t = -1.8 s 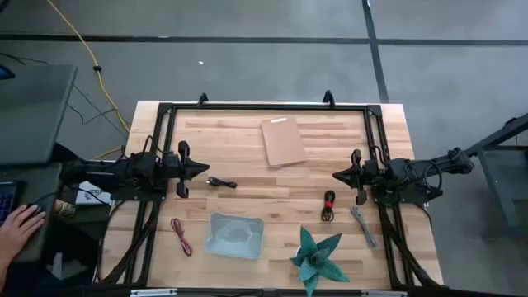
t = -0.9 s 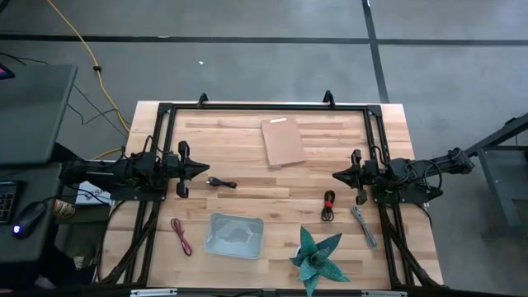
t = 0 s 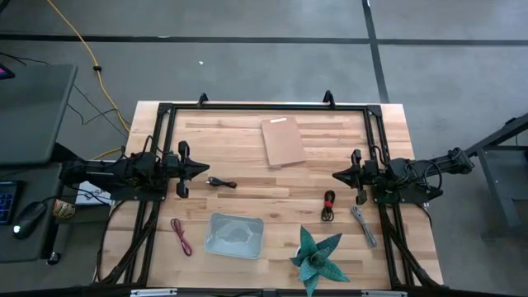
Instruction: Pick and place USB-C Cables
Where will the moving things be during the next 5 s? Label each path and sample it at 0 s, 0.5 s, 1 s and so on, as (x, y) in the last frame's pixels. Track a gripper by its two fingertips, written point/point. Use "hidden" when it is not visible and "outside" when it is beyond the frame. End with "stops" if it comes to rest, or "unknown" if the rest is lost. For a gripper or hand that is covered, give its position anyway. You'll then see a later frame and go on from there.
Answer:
robot's left gripper: (209, 168)/(209, 168) (209, 167)/(209, 168) (209, 168)/(209, 168) (209, 167)/(209, 168) (209, 167)/(209, 168) (209, 167)/(209, 168) (209, 166)/(209, 166) (206, 159)/(204, 171) (202, 208)/(195, 223) (186, 230)/(179, 244) (186, 229)/(177, 241)

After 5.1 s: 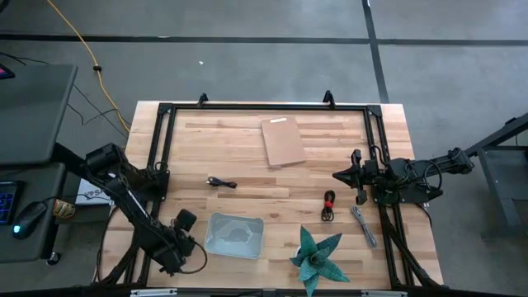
maroon coiled cable: hidden hidden (196, 213) (212, 208) (216, 206) hidden hidden hidden (234, 239) stops
robot's left gripper: (186, 230)/(178, 242) (183, 236)/(183, 237) (188, 218)/(188, 218) (218, 215)/(218, 215) (219, 209)/(219, 209) (231, 230)/(231, 230) (232, 242)/(232, 242) (234, 238)/(234, 239) (235, 235)/(233, 240) (235, 216)/(233, 229) (232, 193)/(229, 206)

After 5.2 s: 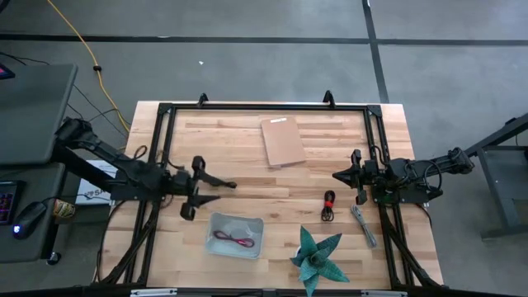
robot's right gripper: (332, 175)/(332, 175) (332, 175)/(332, 175) (354, 163)/(354, 163) (325, 160)/(325, 156) (327, 186)/(334, 182) (331, 203)/(340, 200) (323, 205)/(332, 202) (319, 206)/(328, 203) (320, 205)/(327, 203) (333, 203)/(335, 201) (336, 198)/(338, 196)

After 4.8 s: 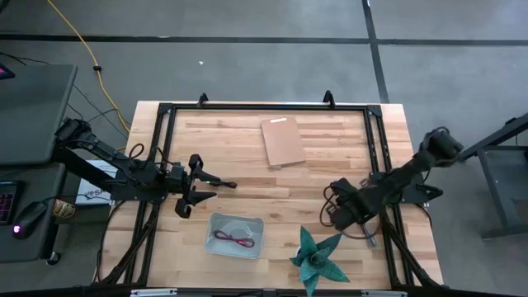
black cable with red strap: hidden hidden (288, 178) (271, 178) (262, 178) (246, 183) (244, 187) (243, 191) (243, 191) (231, 189) (213, 193)
robot's left gripper: (220, 181)/(217, 194) (220, 181)/(217, 194) (219, 174)/(217, 187) (221, 173)/(220, 186) (237, 177)/(237, 189) (242, 178)/(243, 190) (242, 175)/(244, 187) (246, 176)/(248, 188) (246, 184)/(246, 185) (234, 180)/(234, 181) (209, 189)/(209, 190)
robot's right gripper: (342, 196)/(344, 194) (306, 190)/(306, 188) (274, 182)/(274, 179) (265, 182)/(265, 179) (250, 179)/(250, 176) (242, 189)/(242, 187) (242, 193)/(242, 190) (241, 196)/(241, 193) (241, 198)/(241, 191) (248, 194)/(249, 180) (268, 188)/(271, 173)

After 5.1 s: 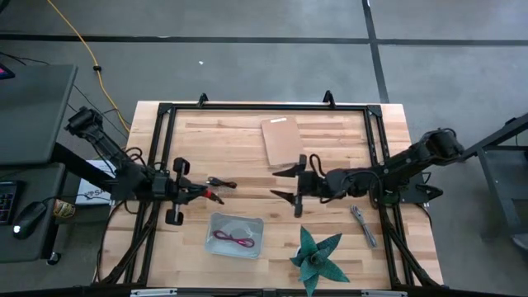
maroon coiled cable: (234, 239) (234, 239) (234, 239) (234, 239) (234, 239) hidden hidden hidden hidden hidden (217, 242)
black cable with red strap: (210, 195) (214, 198) (214, 198) hidden hidden hidden hidden hidden hidden hidden (229, 233)
translucent plastic container: (234, 235) (234, 235) (234, 235) (234, 235) (234, 235) (229, 236) (220, 237) stops
robot's left gripper: (207, 191)/(207, 191) (212, 193)/(212, 194) (212, 193)/(212, 194) (218, 213)/(218, 213) (242, 247)/(242, 247) (238, 234)/(238, 234) (235, 234)/(235, 235) (237, 234)/(236, 238) (238, 233)/(236, 240) (234, 229)/(232, 239) (223, 205)/(223, 216)

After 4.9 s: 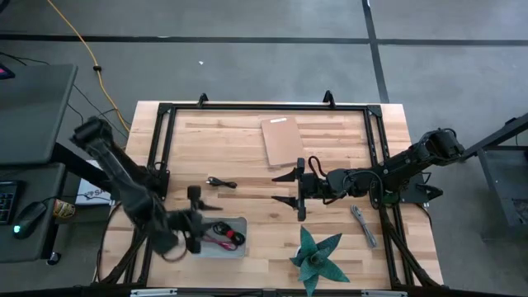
robot's left gripper: (224, 210)/(224, 220) (229, 196)/(227, 206) (231, 189)/(229, 198) (231, 187)/(229, 197) (231, 187)/(229, 197) (231, 188)/(229, 197) (234, 186)/(234, 194) (227, 178)/(230, 185) (223, 176)/(226, 183) stops

